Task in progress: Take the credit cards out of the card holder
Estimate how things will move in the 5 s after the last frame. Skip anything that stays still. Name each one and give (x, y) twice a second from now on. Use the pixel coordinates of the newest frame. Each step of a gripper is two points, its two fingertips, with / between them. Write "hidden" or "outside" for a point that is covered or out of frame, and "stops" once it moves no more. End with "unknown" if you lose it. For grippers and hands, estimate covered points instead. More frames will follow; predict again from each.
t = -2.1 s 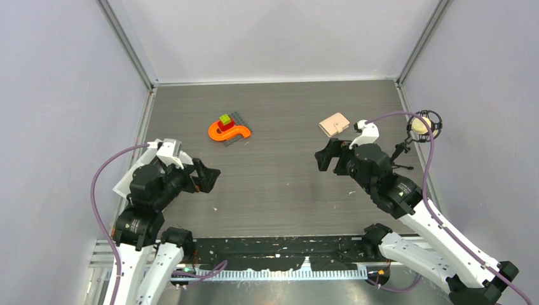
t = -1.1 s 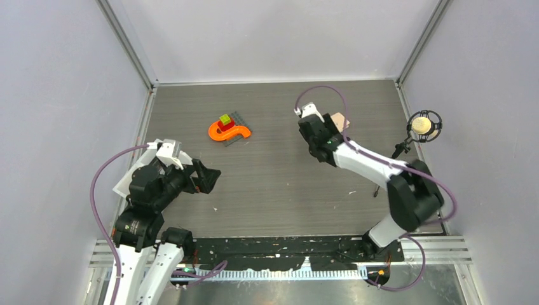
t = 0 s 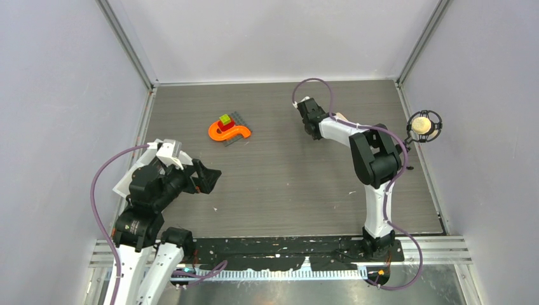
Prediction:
tan card holder: (334, 125) (335, 124) (334, 125) (319, 142) (293, 178) (290, 189) (291, 191) (291, 191) (283, 191) (275, 190) (275, 191)
robot's left gripper: (198, 166)/(220, 170) (198, 166)/(220, 170) (198, 166)/(220, 170) (198, 166)/(220, 170) (198, 166)/(220, 169) (196, 166)/(219, 168) (195, 166)/(218, 168) (195, 166)/(218, 168) (196, 168)/(220, 169) (221, 189)/(241, 189) (245, 196)/(265, 199)
robot's right gripper: (326, 132)/(333, 127) (329, 132)/(333, 128) (331, 131)/(332, 131) (313, 146)/(314, 145) (292, 196)/(293, 195) (289, 190)/(296, 186) (292, 186)/(300, 185) (293, 187)/(297, 187) (290, 187)/(293, 187) (275, 195)/(277, 193) (286, 197)/(288, 196)

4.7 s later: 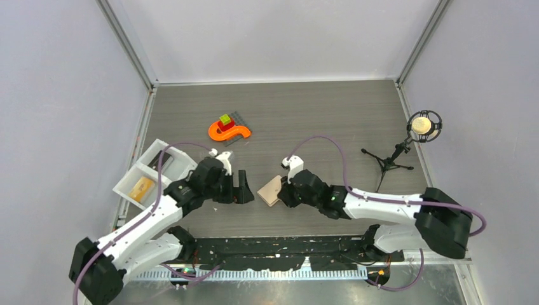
tan card holder: (273, 190) (276, 192) (277, 192) (289, 189) (291, 187) (293, 186) (292, 185) (287, 203) (276, 203) (272, 200) (271, 199)
robot's left gripper: (234, 196)/(254, 197) (261, 192)/(280, 197) (267, 195)/(285, 201) (268, 191)/(276, 194) (263, 190)/(279, 197) (269, 184)/(285, 192) (277, 182)/(285, 186) (268, 199)/(268, 199) (257, 207)/(257, 207) (250, 205)/(254, 204) (251, 196)/(259, 194)
robot's right gripper: (279, 195)/(281, 194) (287, 196)/(289, 195) (287, 193)/(289, 192) (296, 191)/(298, 190) (299, 190)/(301, 189) (299, 186)/(301, 185) (301, 186)/(303, 185) (307, 186)/(317, 185) (290, 194)/(302, 192) (278, 208)/(288, 205) (279, 204)/(288, 203)

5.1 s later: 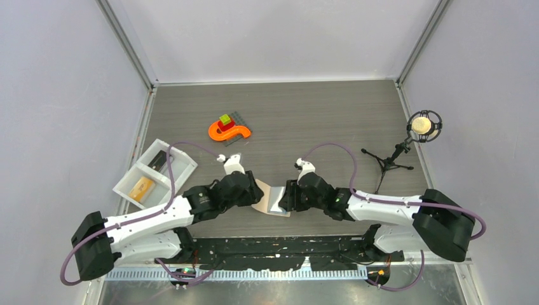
robot's left gripper: (255, 193)/(262, 192) (261, 196)/(266, 197) (255, 204)/(260, 204) (263, 203)/(268, 203) stops
robot's right gripper: (279, 203)/(289, 202) (281, 201)/(291, 200) (281, 201)/(288, 200) (280, 198)/(291, 197) (281, 197)/(291, 196) (281, 192)/(283, 192) (280, 194)/(284, 193) (281, 194)/(286, 193) (283, 193)/(285, 193) (284, 196)/(296, 194) (286, 199)/(298, 197)

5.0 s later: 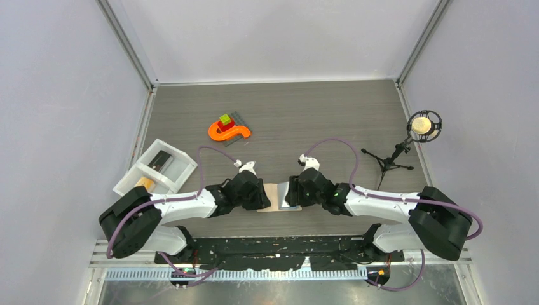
robot's left gripper: (265, 204)/(270, 203) (265, 204)/(270, 203) (265, 205)/(271, 204) (260, 205)/(267, 204) (241, 196)/(249, 194) (244, 197)/(251, 196) (256, 199)/(260, 198) (259, 201)/(261, 201) stops
robot's right gripper: (286, 199)/(298, 197) (286, 198)/(296, 196) (279, 196)/(290, 194) (273, 195)/(282, 193) (267, 200)/(276, 198) (266, 202)/(273, 201) (275, 194)/(280, 193) (272, 195)/(277, 194) (275, 192)/(280, 191) stops

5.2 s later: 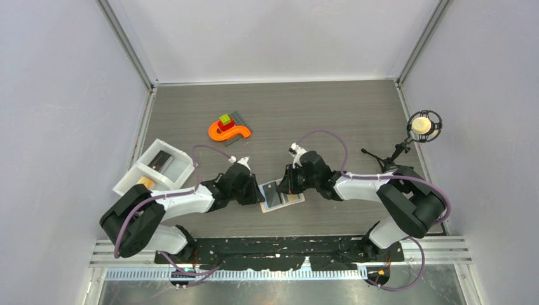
black credit card: (272, 194) (277, 192) (278, 192) (277, 192) (276, 193) (276, 193) (278, 192) (288, 190) (287, 191) (278, 204) (276, 207)
robot's left gripper: (262, 199)/(264, 199) (263, 197)/(266, 197) (263, 197)/(266, 197) (263, 197)/(266, 197) (264, 198)/(266, 197) (264, 198)/(266, 197) (264, 197)/(267, 197) (259, 197)/(268, 196) (258, 183)/(271, 187) (265, 193)/(273, 199) (272, 197)/(274, 199)
robot's right gripper: (278, 189)/(278, 189) (283, 187)/(283, 187) (283, 188)/(284, 187) (284, 187)/(284, 187) (283, 189)/(286, 189) (281, 190)/(284, 190) (285, 189)/(285, 189) (295, 185)/(295, 185) (294, 187)/(294, 187) (283, 200)/(283, 200) (282, 202)/(282, 201)

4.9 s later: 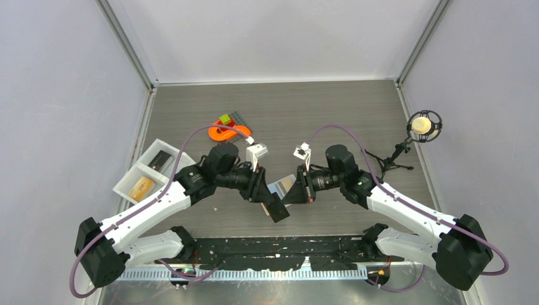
black credit card: (276, 207) (270, 202) (223, 163) (162, 155) (160, 158) stops
robot's left gripper: (271, 196)/(274, 199) (272, 196)/(272, 197) (220, 155)/(220, 155) (154, 150)/(154, 149) (146, 156)/(146, 155) (148, 153)/(148, 153) (148, 156)/(149, 154) (146, 156)/(148, 152) (141, 154)/(143, 147) (179, 145)/(183, 140) (240, 175)/(244, 173)
robot's right gripper: (282, 202)/(282, 201) (281, 202)/(283, 198) (285, 195)/(293, 182) (285, 195)/(294, 183) (286, 197)/(294, 185) (286, 200)/(295, 187) (286, 200)/(295, 187) (286, 201)/(295, 188) (286, 198)/(298, 187) (288, 195)/(303, 188) (289, 193)/(299, 190)

